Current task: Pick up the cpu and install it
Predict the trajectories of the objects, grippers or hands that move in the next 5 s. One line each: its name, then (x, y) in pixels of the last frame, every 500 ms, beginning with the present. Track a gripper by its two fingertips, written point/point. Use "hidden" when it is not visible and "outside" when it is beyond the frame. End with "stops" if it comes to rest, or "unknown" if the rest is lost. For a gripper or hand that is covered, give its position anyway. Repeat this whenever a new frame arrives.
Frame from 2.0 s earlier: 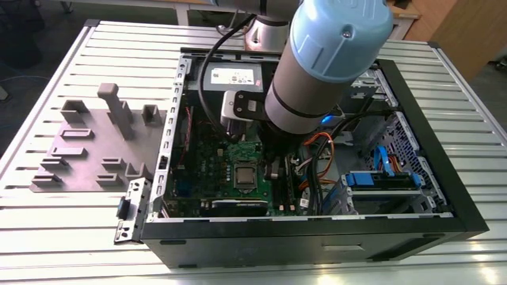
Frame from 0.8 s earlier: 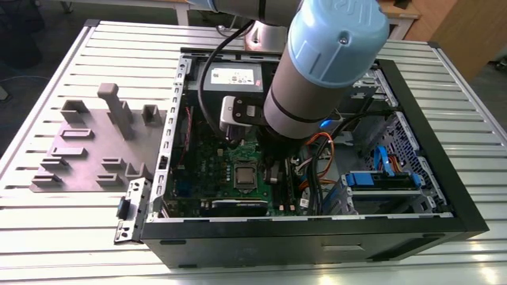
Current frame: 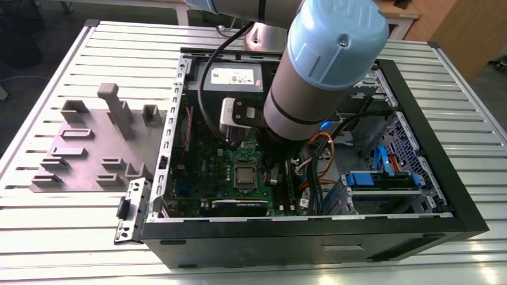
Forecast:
gripper: (266, 171)/(266, 171) (266, 172)/(266, 172) (265, 173)/(265, 173) (265, 174)/(265, 175) (265, 176)/(265, 176) (265, 178)/(265, 178) (265, 179)/(265, 179) stops

